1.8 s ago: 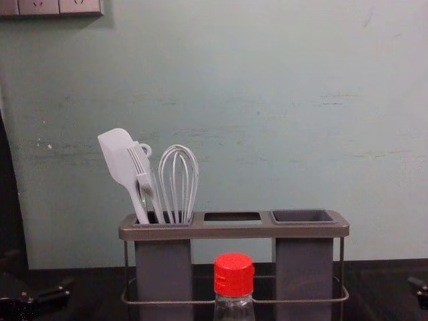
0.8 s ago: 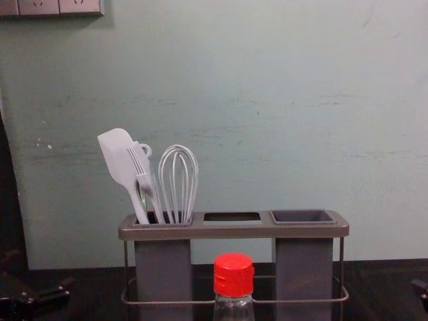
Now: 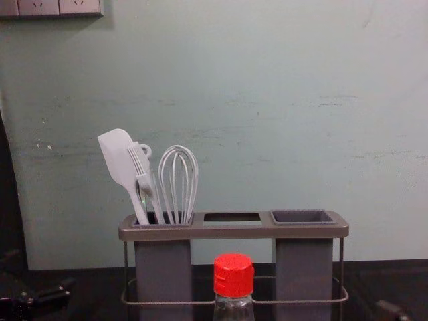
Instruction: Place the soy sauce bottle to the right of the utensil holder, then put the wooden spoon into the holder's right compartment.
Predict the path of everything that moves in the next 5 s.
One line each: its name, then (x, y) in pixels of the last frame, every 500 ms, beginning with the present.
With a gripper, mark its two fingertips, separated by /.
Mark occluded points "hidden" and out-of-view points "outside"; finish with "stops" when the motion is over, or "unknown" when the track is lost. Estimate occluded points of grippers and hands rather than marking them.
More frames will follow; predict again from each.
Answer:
soy sauce bottle with red cap: (234, 301) (234, 301) (234, 301) (234, 300) (234, 299) (261, 286) (352, 276) (417, 272) (404, 268) (375, 265) (376, 267)
robot's right gripper: (394, 312)/outside outside/(332, 286) (189, 306)/(257, 268) (181, 296)/(245, 263) (196, 281)/(231, 264) (207, 243)/(235, 232) (313, 206)/(336, 198) (424, 211)/outside (386, 209)/(406, 203) (353, 211)/(371, 204) (355, 212)/(372, 206)

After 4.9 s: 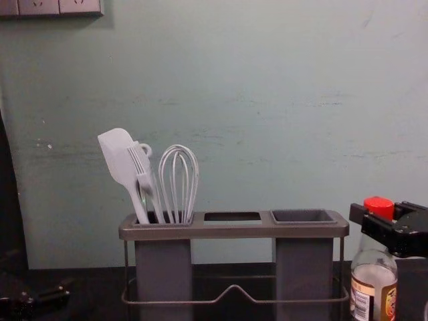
robot's right gripper: (354, 212)/(372, 205) (358, 216)/(376, 210) (361, 198)/(388, 192) (376, 155)/(427, 142) (338, 221)/(390, 201) outside/(324, 308) outside/(320, 312) outside/(320, 320) outside outside outside

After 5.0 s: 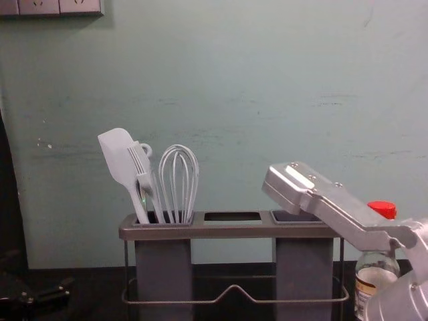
wooden spoon: hidden hidden hidden hidden hidden (381, 288) (394, 257) (408, 225) (399, 186) (338, 109) (303, 79)
robot's right gripper: outside outside outside outside outside (337, 285)/(385, 252) (359, 212)/(413, 180) (358, 212)/(412, 180) (341, 172)/(393, 141) (279, 56)/(329, 36) (256, 19)/(303, 11)

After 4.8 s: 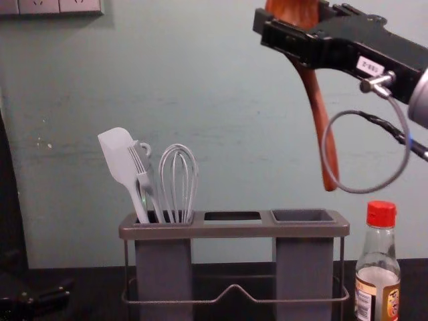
wooden spoon: (308, 75) (296, 86) (292, 110) (289, 154) (289, 191) (289, 204) (289, 209) (285, 218) (284, 221) stops
robot's right gripper: (260, 22)/(310, 8) (261, 26)/(304, 26) (259, 56)/(300, 57) (254, 103)/(294, 100) (252, 142)/(293, 136) (252, 156)/(292, 149) (252, 160)/(292, 153) (249, 156)/(295, 149) (268, 48)/(319, 45) outside outside

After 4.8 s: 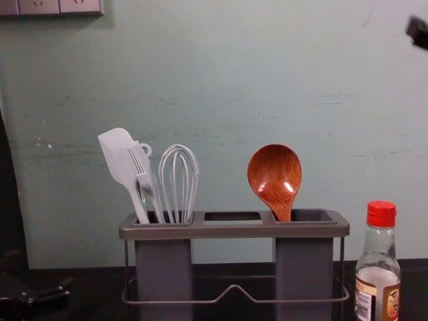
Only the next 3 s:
robot's right gripper: (410, 24)/outside outside (427, 231)/outside (413, 242)/outside stops

